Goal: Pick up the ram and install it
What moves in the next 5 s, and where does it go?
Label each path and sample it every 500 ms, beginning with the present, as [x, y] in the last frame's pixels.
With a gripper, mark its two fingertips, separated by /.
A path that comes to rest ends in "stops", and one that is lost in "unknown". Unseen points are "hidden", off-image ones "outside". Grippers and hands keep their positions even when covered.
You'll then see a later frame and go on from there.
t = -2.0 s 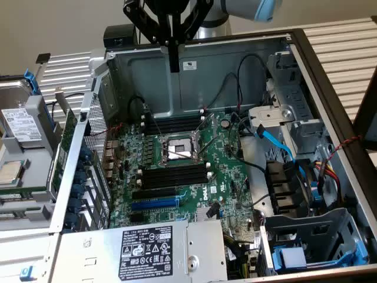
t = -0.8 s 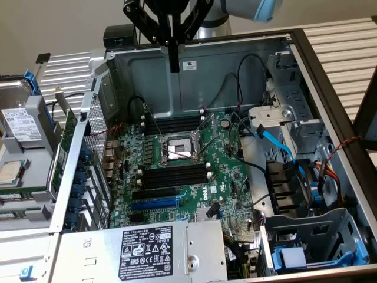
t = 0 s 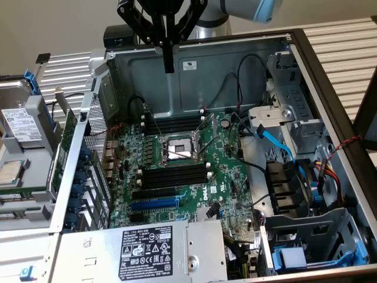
black two-finger gripper: [167, 73]/[172, 73] [155, 74]/[159, 74] [142, 76]/[146, 76] [128, 78]/[133, 77] [113, 80]/[118, 79] [99, 82]/[104, 82] [85, 84]/[90, 84] [71, 86]/[75, 86] [56, 89]/[61, 88] [42, 91]/[47, 90] [28, 93]/[33, 93]

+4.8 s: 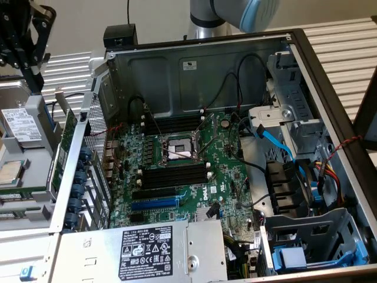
black two-finger gripper: [34, 93]/[38, 92] [20, 95]/[25, 94] [12, 96]/[16, 96] outside outside outside outside outside outside outside outside

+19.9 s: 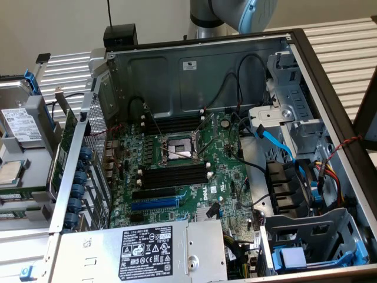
black two-finger gripper: outside outside outside outside [1, 204]/[7, 178] [3, 206]/[8, 180] [6, 209]/[11, 184] [8, 212]/[13, 187] [11, 215]/[16, 191] [14, 217]/[18, 194] [16, 218]/[20, 197]

